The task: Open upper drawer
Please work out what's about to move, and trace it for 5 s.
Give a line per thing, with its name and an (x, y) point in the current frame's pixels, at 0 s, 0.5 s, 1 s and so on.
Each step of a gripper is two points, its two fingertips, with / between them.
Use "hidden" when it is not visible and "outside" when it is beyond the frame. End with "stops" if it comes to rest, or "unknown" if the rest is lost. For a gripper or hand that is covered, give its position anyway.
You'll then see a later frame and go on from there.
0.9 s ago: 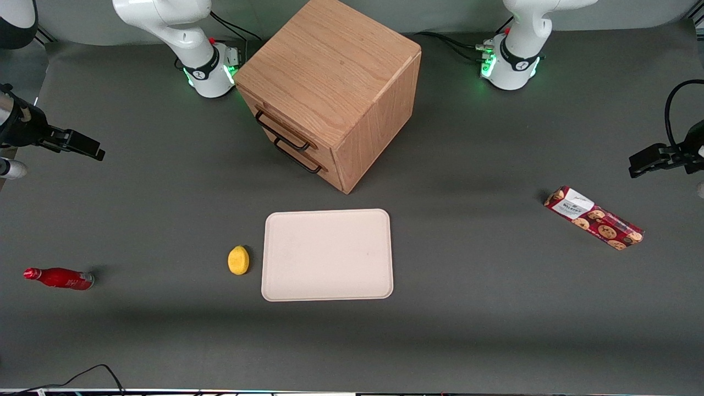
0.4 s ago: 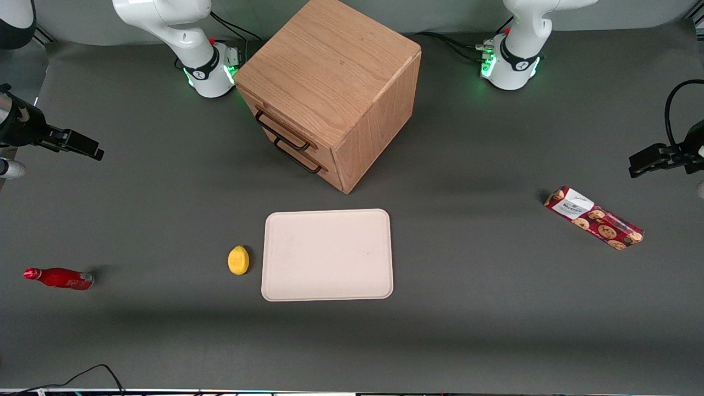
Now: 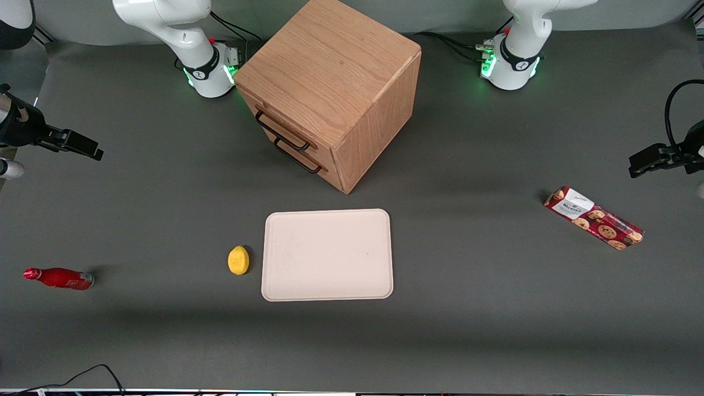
gripper: (61, 149)/(100, 157) (60, 149)/(99, 157) (59, 150)/(99, 157) (124, 142)/(164, 138) (190, 119)/(231, 106) (210, 119)/(247, 98) (232, 135)/(262, 111) (246, 151)/(273, 128) (253, 148)/(277, 125) (256, 150)/(278, 125) (261, 154)/(281, 128)

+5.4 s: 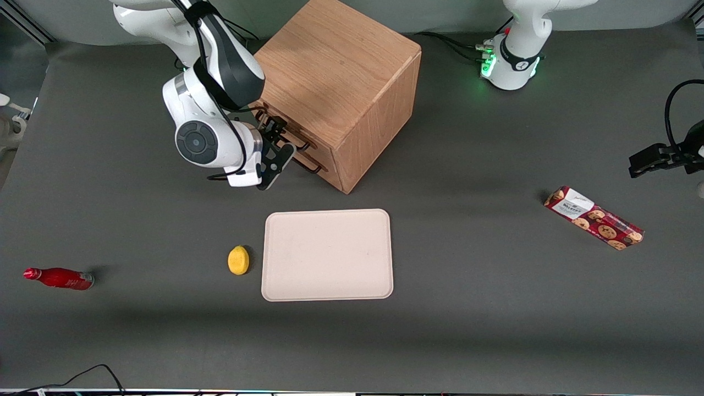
upper wooden drawer with black handle: (324, 89) (319, 95) (308, 109) (296, 122) (285, 134) (275, 147) (264, 158) stops
gripper: (263, 158)/(282, 132) (257, 166)/(275, 139) (249, 183)/(266, 155) (240, 198)/(256, 169) (227, 211)/(242, 182) (215, 223)/(230, 194) (204, 236)/(219, 206) (204, 237)/(219, 207) (187, 225)/(208, 198) (146, 185)/(182, 167) (101, 143)/(142, 138)

